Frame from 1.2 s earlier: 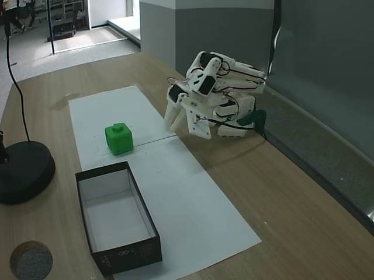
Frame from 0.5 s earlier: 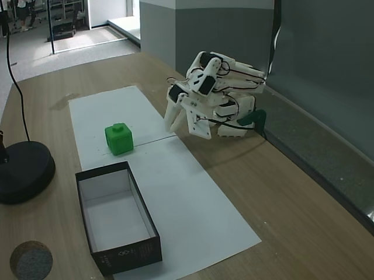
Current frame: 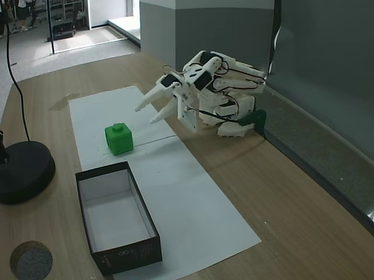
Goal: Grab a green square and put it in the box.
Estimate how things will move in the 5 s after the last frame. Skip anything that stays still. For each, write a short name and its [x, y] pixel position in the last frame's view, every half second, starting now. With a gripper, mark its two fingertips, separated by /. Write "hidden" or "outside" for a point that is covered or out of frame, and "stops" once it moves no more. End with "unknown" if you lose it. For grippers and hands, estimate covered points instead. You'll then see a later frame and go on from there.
green toy cube: [119, 139] [119, 139] [119, 139] [120, 139] [110, 103] [105, 115] [109, 177] [111, 200] [114, 223] [115, 233] [115, 233]
gripper: [149, 123]/[138, 113] [148, 111]/[120, 95] [136, 124]/[103, 126] [128, 138]/[110, 141] [114, 122]/[95, 123] [110, 102]/[91, 90] [118, 176]/[98, 179] [124, 143]/[108, 144] [154, 4]/[153, 2] [176, 39]/[176, 39] [172, 52]/[172, 52]

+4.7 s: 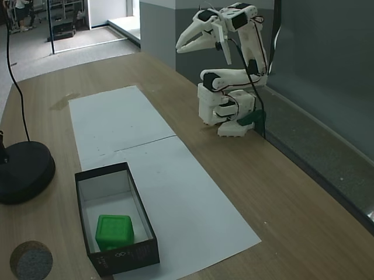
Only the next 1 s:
gripper: [176, 50]/[176, 50] [161, 62]/[161, 62] [157, 114]/[157, 114]

